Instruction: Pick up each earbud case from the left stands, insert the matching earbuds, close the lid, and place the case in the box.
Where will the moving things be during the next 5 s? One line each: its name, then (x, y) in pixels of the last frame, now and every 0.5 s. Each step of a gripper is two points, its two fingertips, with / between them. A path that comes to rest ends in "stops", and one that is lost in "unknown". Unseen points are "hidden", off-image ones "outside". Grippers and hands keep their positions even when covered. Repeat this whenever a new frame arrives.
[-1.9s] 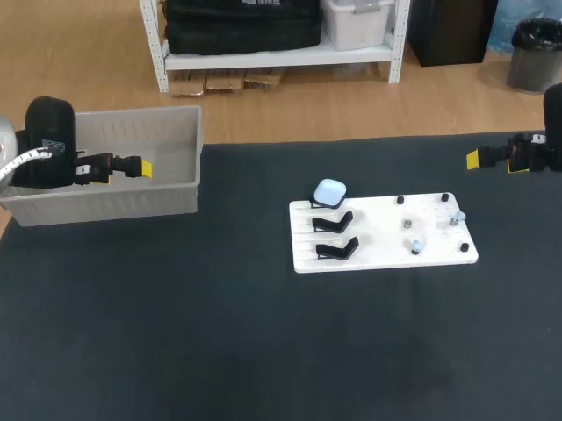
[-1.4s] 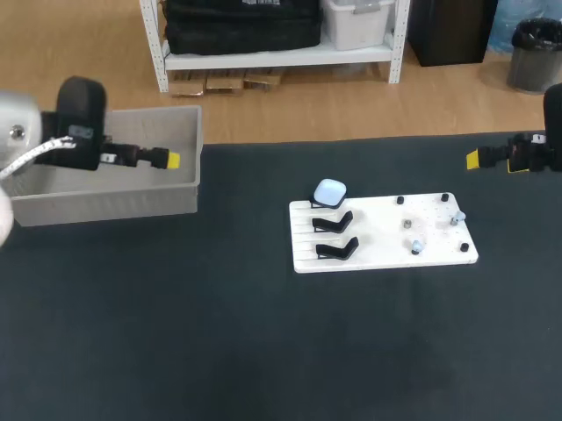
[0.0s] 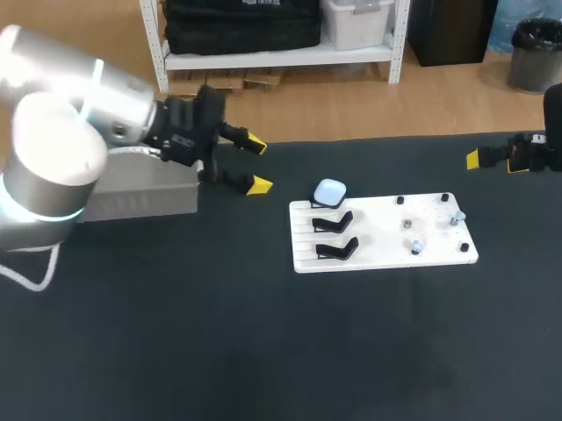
light blue earbud case: (330, 192) (330, 192) (330, 192) (330, 192) (331, 191) (331, 190) (330, 191) (331, 191) (326, 176) (315, 148) (314, 157)
robot's left gripper: (263, 150)/(268, 186) (287, 165)/(286, 198) (302, 177)/(298, 207) (310, 184)/(308, 202) (319, 187)/(318, 200) (325, 189)/(324, 198) (326, 189)/(326, 199) (328, 189)/(327, 199) (325, 178)/(324, 185) (314, 148)/(313, 157) (310, 157)/(310, 166)

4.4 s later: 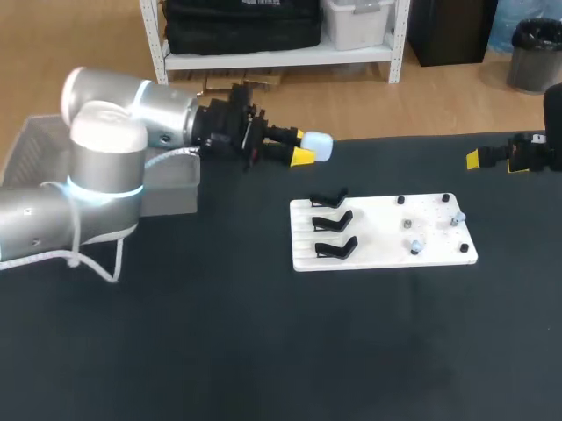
light blue earbud case: (316, 146) (313, 157) (316, 159) (320, 162) (325, 162) stops
robot's left gripper: (316, 147)/(315, 156) (310, 157)/(310, 166) (311, 158)/(311, 167) (320, 164)/(320, 173) (325, 161)/(325, 170) stops
robot's right gripper: (471, 166)/(509, 169) (471, 166)/(509, 169) (471, 166)/(509, 169) (440, 168)/(476, 169) (404, 175)/(442, 169) (376, 177)/(415, 171) (348, 176)/(388, 172) (332, 173)/(372, 171) (329, 170)/(369, 170) (330, 171)/(370, 171) (332, 166)/(372, 166)

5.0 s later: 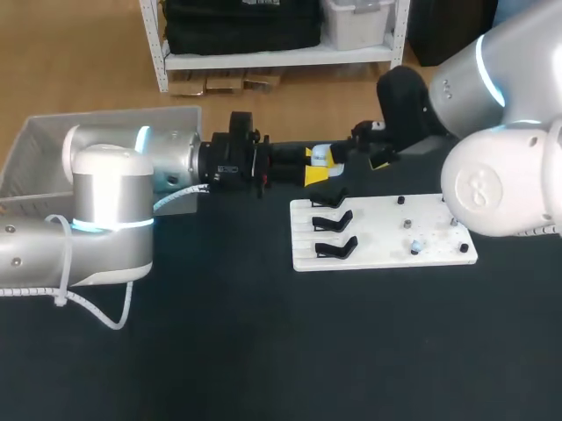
light blue earbud: hidden (458, 218) (458, 218) (458, 218) (458, 218) (458, 218) (458, 218) (459, 218) (463, 213) (456, 181) (432, 157)
robot's right gripper: (331, 166)/(372, 166) (345, 141)/(385, 138) (421, 178)/(465, 162) (442, 204)/(488, 185) (452, 222)/(479, 210) (449, 223)/(469, 215) (452, 224)/(471, 217) (456, 225)/(467, 221) (458, 220)/(465, 217) (459, 189)/(468, 186) (425, 159)/(435, 157)

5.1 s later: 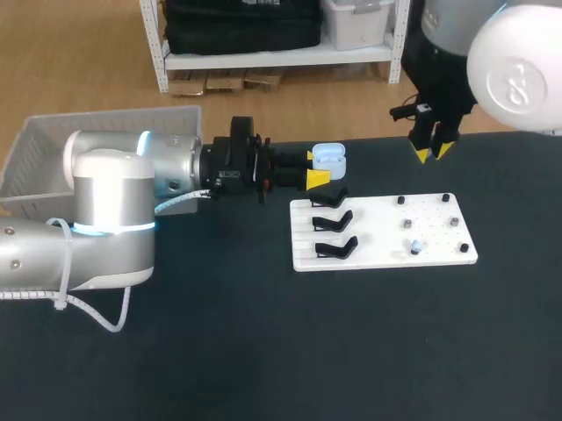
light blue earbud: (429, 155) (426, 155) (403, 150) (380, 145) (359, 141) (348, 145) (342, 147) (333, 149) (331, 151) (330, 153) (328, 155)
robot's right gripper: (425, 159)/(435, 157) (418, 157)/(428, 155) (387, 160)/(398, 162) (378, 157)/(388, 159) (354, 145)/(364, 148) (345, 146)/(354, 149) (340, 150)/(350, 153) (331, 151)/(341, 155) (330, 153)/(339, 156) (330, 153)/(339, 158) (327, 157)/(336, 161)

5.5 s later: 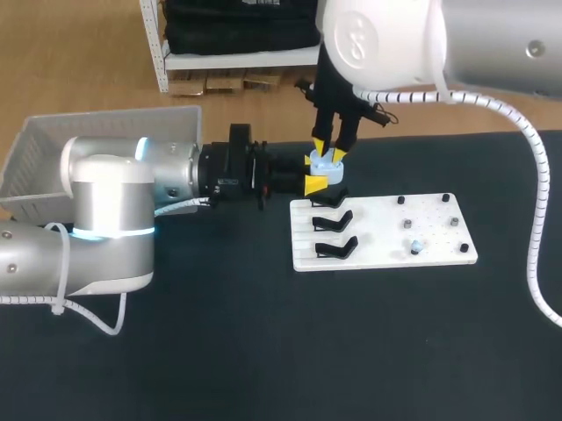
robot's right gripper: (328, 159)/(336, 163) (330, 159)/(339, 163) (323, 158)/(345, 169) (343, 156)/(361, 162) (398, 202)/(420, 204) (411, 231)/(437, 232) (407, 245)/(431, 246) (406, 248)/(428, 250) (407, 251)/(427, 253) stops

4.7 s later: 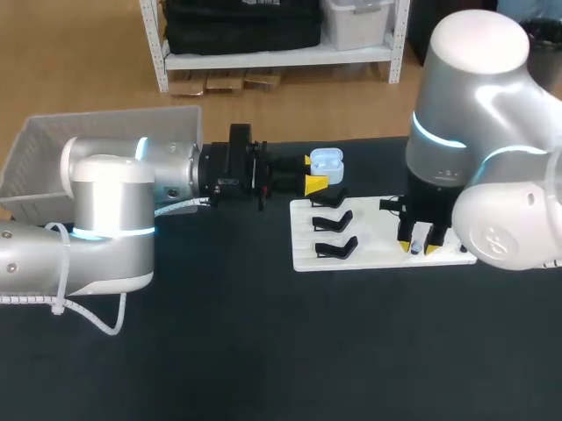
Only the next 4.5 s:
light blue earbud: (417, 246) (417, 246) (417, 246) (418, 246) (419, 247) (412, 221) (400, 189) (377, 164) (367, 163) (342, 157)
robot's right gripper: (410, 251)/(426, 253) (412, 250)/(428, 252) (413, 251)/(430, 254) (414, 251)/(430, 253) (416, 252)/(426, 253) (416, 245)/(425, 246) (400, 193)/(409, 194) (374, 170)/(384, 168) (367, 164)/(376, 161) (335, 162)/(344, 158)

